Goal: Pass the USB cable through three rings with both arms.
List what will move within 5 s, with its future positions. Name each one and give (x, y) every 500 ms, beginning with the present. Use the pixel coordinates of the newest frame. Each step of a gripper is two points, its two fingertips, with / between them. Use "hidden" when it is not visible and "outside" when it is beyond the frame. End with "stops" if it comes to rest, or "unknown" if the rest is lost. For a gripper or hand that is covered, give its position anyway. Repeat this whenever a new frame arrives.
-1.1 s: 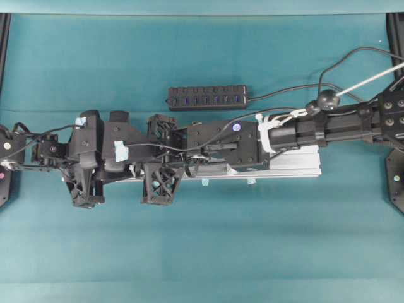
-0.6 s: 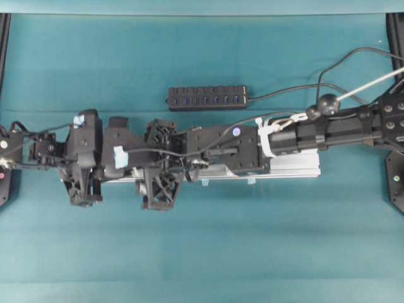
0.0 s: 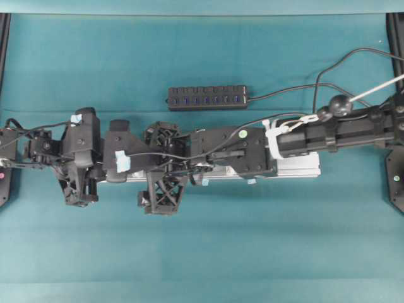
black USB cable: hidden (193, 163) (188, 163) (184, 162) (181, 163) stops
robot's left gripper: (126, 163)/(126, 172) (121, 163)/(122, 172) (109, 163)/(109, 172) (104, 160)/(104, 170) (102, 156)/(102, 165) (101, 158)/(101, 158) stops
robot's right gripper: (137, 196)/(139, 161) (156, 184)/(158, 149) (169, 181)/(171, 147) (178, 175)/(181, 141) (209, 175)/(212, 140) (215, 161)/(219, 125) (220, 162)/(223, 126) (219, 162)/(223, 126) (215, 158)/(220, 126) (212, 157)/(217, 125) (210, 156)/(215, 124)

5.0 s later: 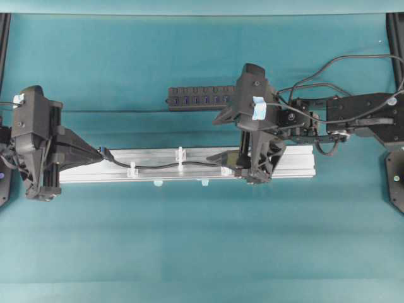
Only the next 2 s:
robot's right gripper: (210, 156)/(215, 124) (208, 155)/(213, 123) (208, 155)/(213, 123) (209, 157)/(215, 127) (214, 162)/(220, 131)

